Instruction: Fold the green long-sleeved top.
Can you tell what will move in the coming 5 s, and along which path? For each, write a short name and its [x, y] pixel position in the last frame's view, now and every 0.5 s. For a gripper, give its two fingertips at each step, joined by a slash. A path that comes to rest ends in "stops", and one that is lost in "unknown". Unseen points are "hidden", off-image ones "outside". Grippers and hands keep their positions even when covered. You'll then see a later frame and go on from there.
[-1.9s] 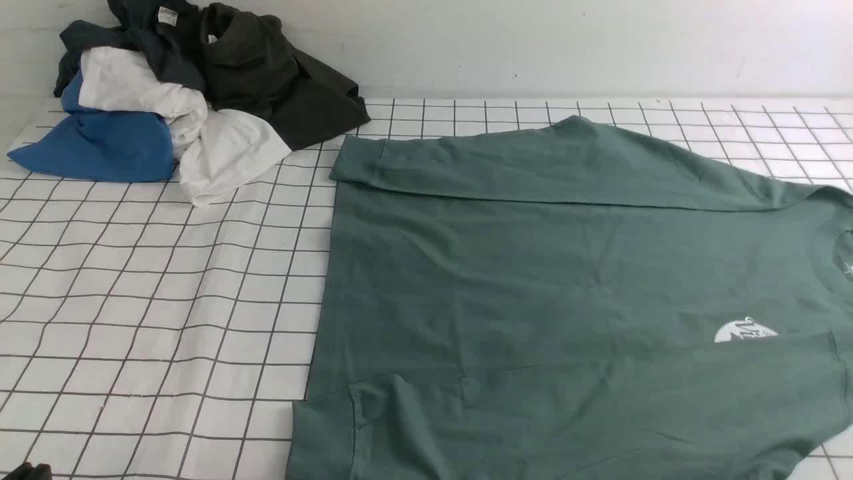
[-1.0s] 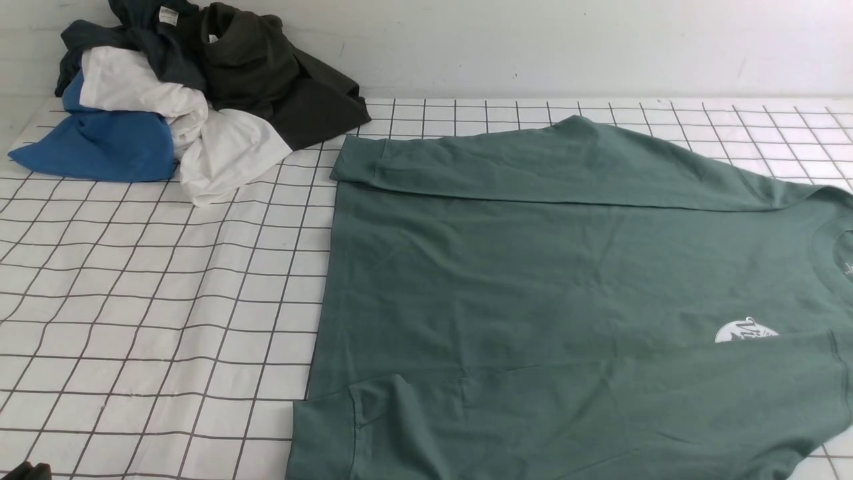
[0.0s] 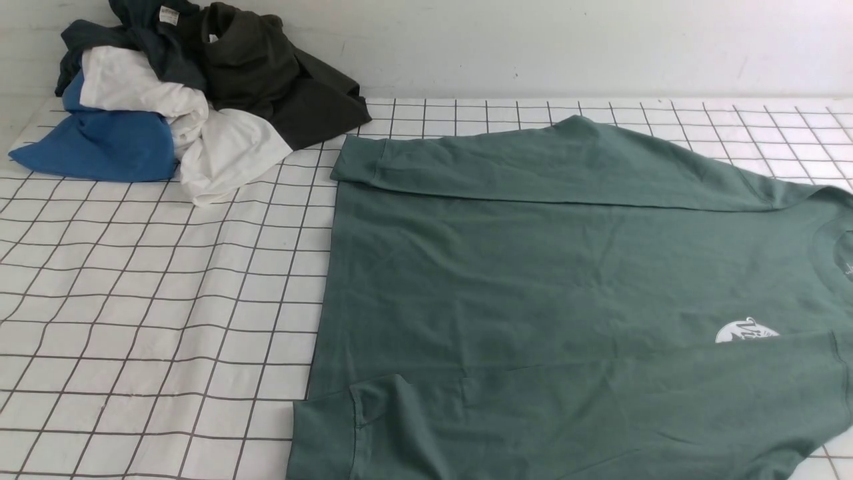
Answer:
robot's left gripper: outside [97, 300]/[97, 300] [281, 407]/[314, 414] [313, 410]/[315, 410] [331, 156]/[331, 156] [320, 163]/[345, 167] [331, 171]/[359, 173] [358, 121]/[360, 121] [340, 236]/[343, 237] [322, 278]/[357, 296] [301, 471]/outside
robot's right gripper: outside outside [710, 368]/[710, 368] [698, 366]/[698, 366] [704, 341]/[704, 341] [685, 325]/[685, 325] [640, 348]/[640, 348] [642, 356]/[642, 356] [688, 319]/[688, 319] [697, 313]/[697, 313] [699, 317]/[699, 317]

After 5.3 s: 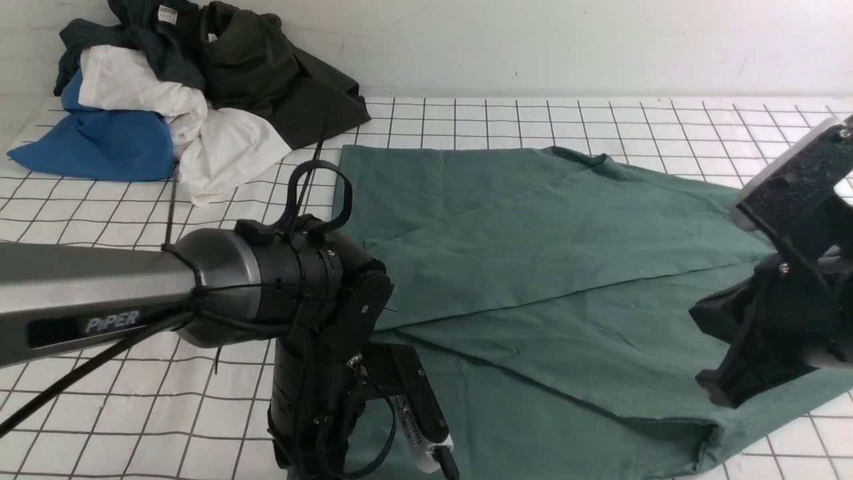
green long-sleeved top: [570, 317] [562, 306] [547, 300] [542, 260] [544, 235] [544, 233] stops
robot's left gripper: [303, 476]/outside [218, 373]/[220, 375] [230, 382]/[231, 383] [246, 246]/[248, 248] [309, 127]/[315, 128] [277, 113]/[306, 116] [376, 250]/[376, 250] [373, 248]/[373, 248] [399, 237]/[399, 237] [383, 248]/[383, 248] [324, 117]/[324, 117]
robot's right gripper: [705, 316]/[705, 316] [787, 462]/[795, 432] [746, 438]/[753, 419] [769, 277]/[770, 275] [692, 177]/[696, 173] [703, 159]/[725, 149] [547, 215]/[547, 215] [606, 103]/[606, 103] [555, 208]/[555, 208] [572, 150]/[573, 150] [728, 195]/[728, 195]

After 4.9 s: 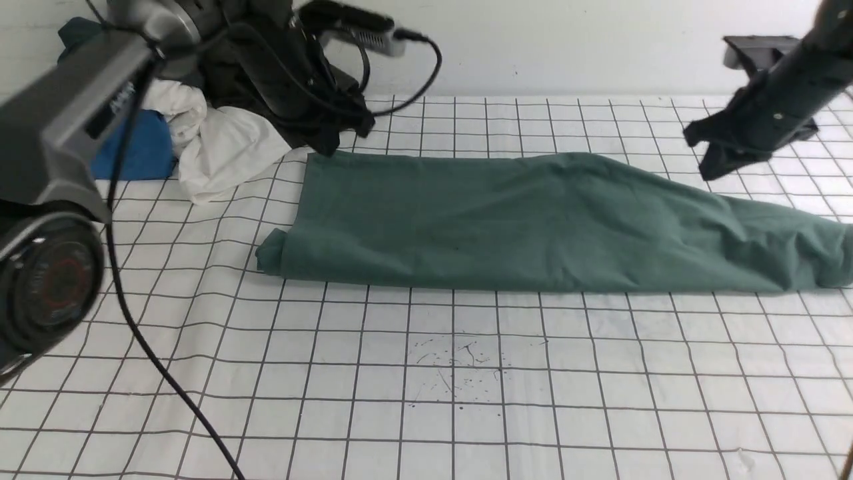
green long-sleeved top: [540, 228] [540, 228] [540, 228] [537, 226] [544, 213] [528, 207] [486, 226] stops
robot's left gripper: [335, 144]/[335, 144] [239, 153]/[239, 153] [26, 247]/[26, 247] [10, 307]/[10, 307] [23, 312]/[23, 312] [65, 323]/[65, 323] [68, 314]/[68, 314] outside [5, 258]/[5, 258] [158, 213]/[158, 213] [179, 254]/[180, 254]
robot's right gripper: [705, 180]/[705, 180] [852, 257]/[852, 257] outside [812, 279]/[851, 288] outside [475, 94]/[477, 94] [375, 176]/[397, 177] [389, 177]/[399, 176] [380, 166]/[380, 166] [444, 126]/[444, 126] [354, 212]/[363, 207]

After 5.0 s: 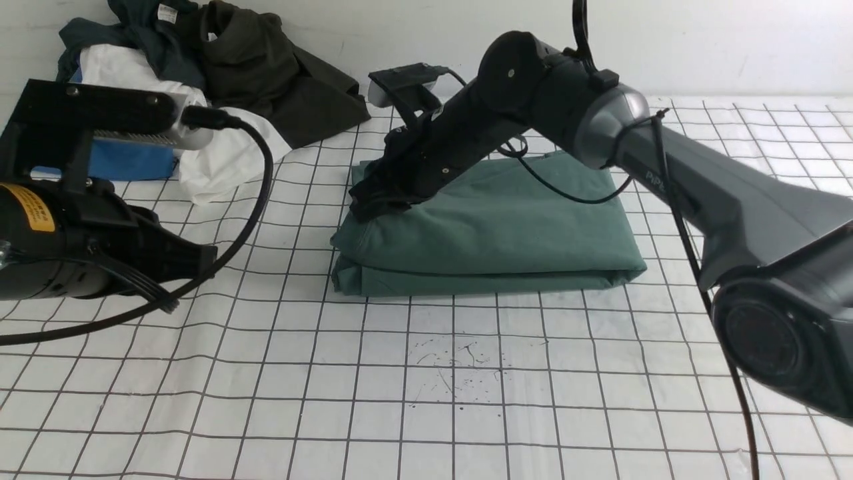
robot's left gripper: [176, 253]/[176, 253] [347, 185]/[347, 185] [425, 245]/[425, 245] [337, 211]/[337, 211] [418, 236]/[418, 236] [339, 137]/[339, 137] [104, 158]/[104, 158] [5, 417]/[5, 417] outside outside outside
robot's right gripper: [353, 210]/[359, 207] [494, 105]/[508, 97] [547, 250]/[547, 250] [556, 214]/[556, 214] [530, 234]/[530, 234] [588, 106]/[588, 106] outside outside [847, 364]/[847, 364] outside outside

